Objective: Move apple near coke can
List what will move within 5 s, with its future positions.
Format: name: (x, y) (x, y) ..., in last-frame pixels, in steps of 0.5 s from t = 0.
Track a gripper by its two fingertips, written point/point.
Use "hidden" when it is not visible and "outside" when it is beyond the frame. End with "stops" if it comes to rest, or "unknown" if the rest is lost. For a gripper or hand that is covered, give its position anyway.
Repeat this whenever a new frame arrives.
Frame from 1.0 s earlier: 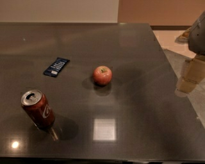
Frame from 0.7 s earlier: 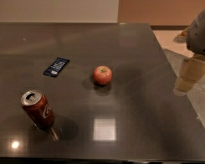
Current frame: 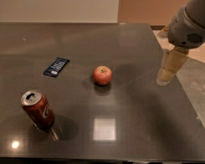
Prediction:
red apple: (102, 76) (102, 76) (102, 76) (102, 76) (102, 76) (102, 76) (102, 76) (102, 76) (102, 76) (96, 75) (86, 80)
robot gripper: (161, 83)/(159, 36) (148, 80)/(146, 37) (135, 77)/(134, 38) (125, 80)/(123, 43) (116, 83)/(112, 47) (111, 86)/(106, 51) (105, 90)/(99, 55) (102, 87)/(98, 62) (101, 84)/(97, 66) (95, 83)/(90, 66) (87, 89)/(79, 71)

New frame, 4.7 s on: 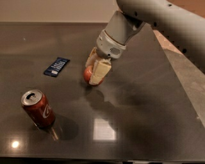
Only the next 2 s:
red apple: (94, 75) (83, 82) (72, 89) (66, 97) (61, 104)
robot gripper: (93, 83)/(87, 66) (84, 91)/(75, 73) (74, 99)/(63, 80) (69, 107)/(57, 88) (64, 114)/(52, 95)

